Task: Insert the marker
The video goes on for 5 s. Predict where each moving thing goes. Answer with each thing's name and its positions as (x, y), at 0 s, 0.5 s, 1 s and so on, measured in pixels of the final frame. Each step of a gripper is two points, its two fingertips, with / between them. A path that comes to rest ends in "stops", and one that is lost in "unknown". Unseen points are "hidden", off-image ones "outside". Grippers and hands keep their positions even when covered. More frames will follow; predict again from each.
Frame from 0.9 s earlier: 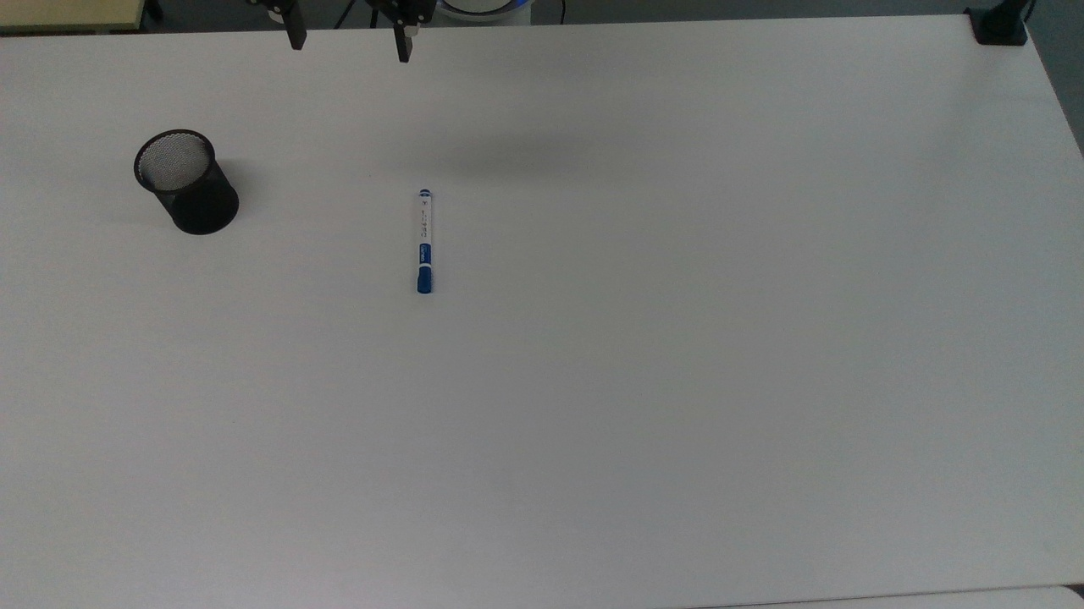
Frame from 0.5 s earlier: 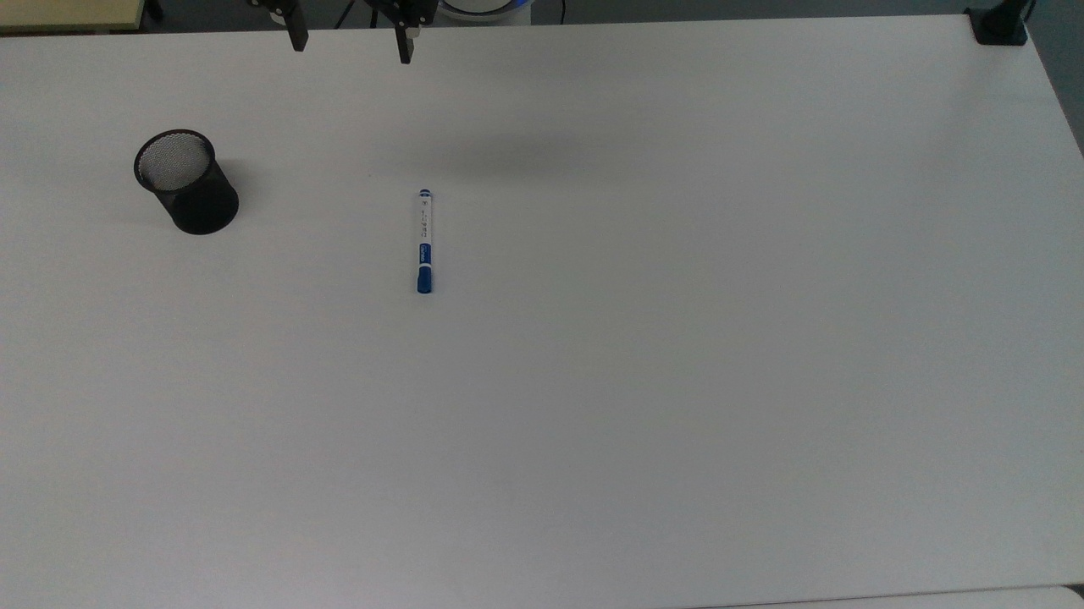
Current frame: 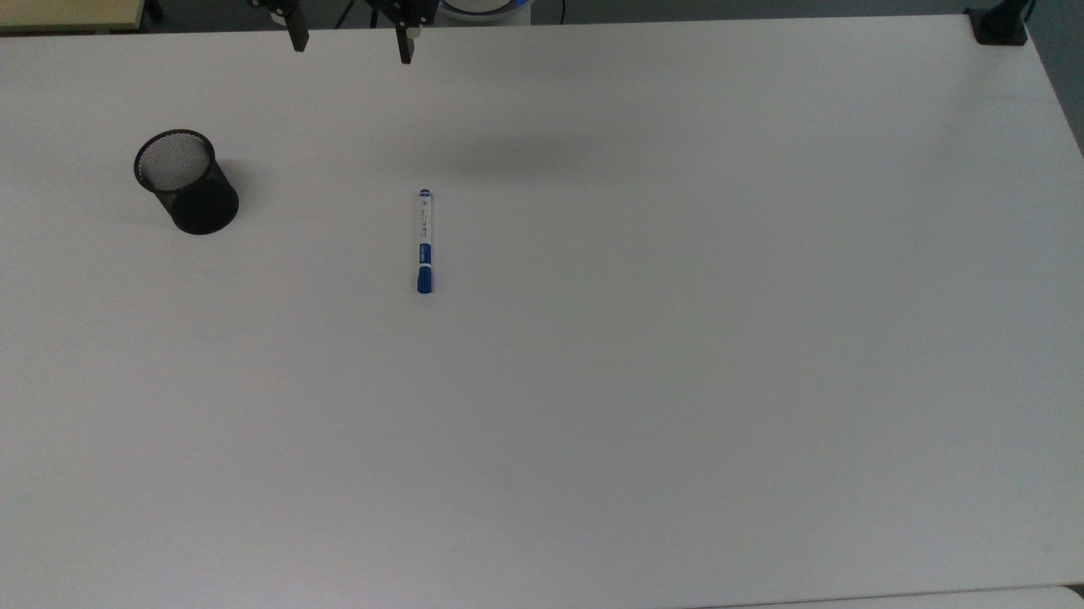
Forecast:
blue and white marker: (425, 242) (425, 242) (425, 242) (425, 242) (424, 242) (420, 245) (343, 226) (217, 188) (156, 175) (156, 180) (165, 182)
gripper: (307, 47)/(404, 57) (286, 62)/(382, 59) (324, 166)/(407, 170) (371, 254)/(439, 264) (397, 280)/(434, 287) (416, 287)/(429, 289) (343, 265)/(359, 269) (195, 189)/(211, 193) (135, 185)/(152, 186) (136, 194)/(153, 196) (147, 198)/(164, 199)

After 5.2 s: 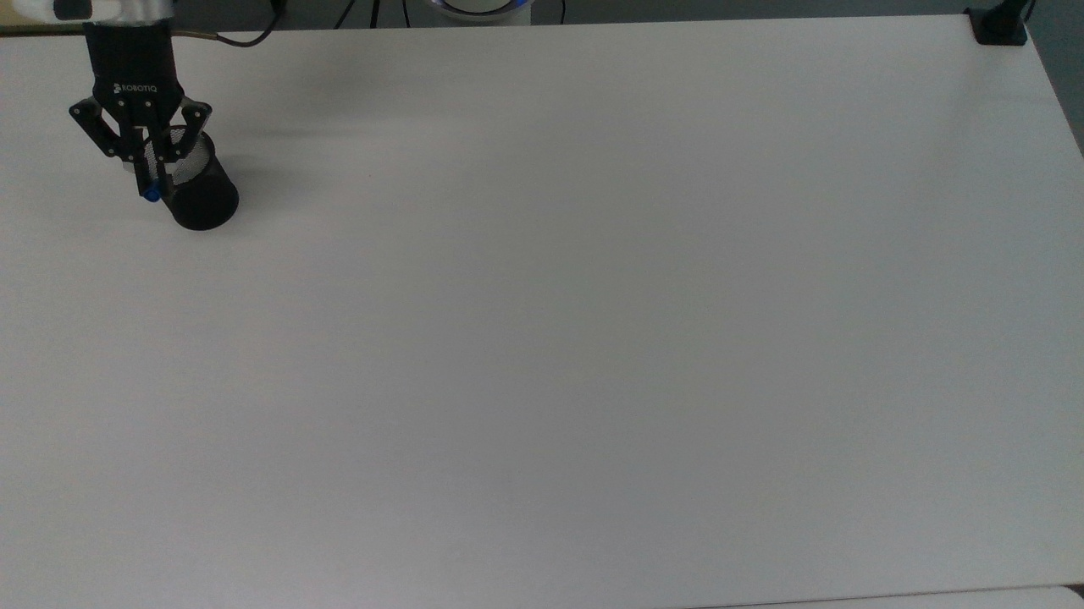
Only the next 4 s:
blue and white marker: (168, 183) (172, 181) (190, 185) stops
gripper: (148, 198)/(165, 199) (135, 194)/(166, 195) (95, 172)/(179, 176) (97, 145)/(183, 138) (85, 55)/(167, 26) (180, 32)/(261, 18) (281, 35)/(373, 45) (275, 43)/(371, 61) (275, 50)/(371, 68)

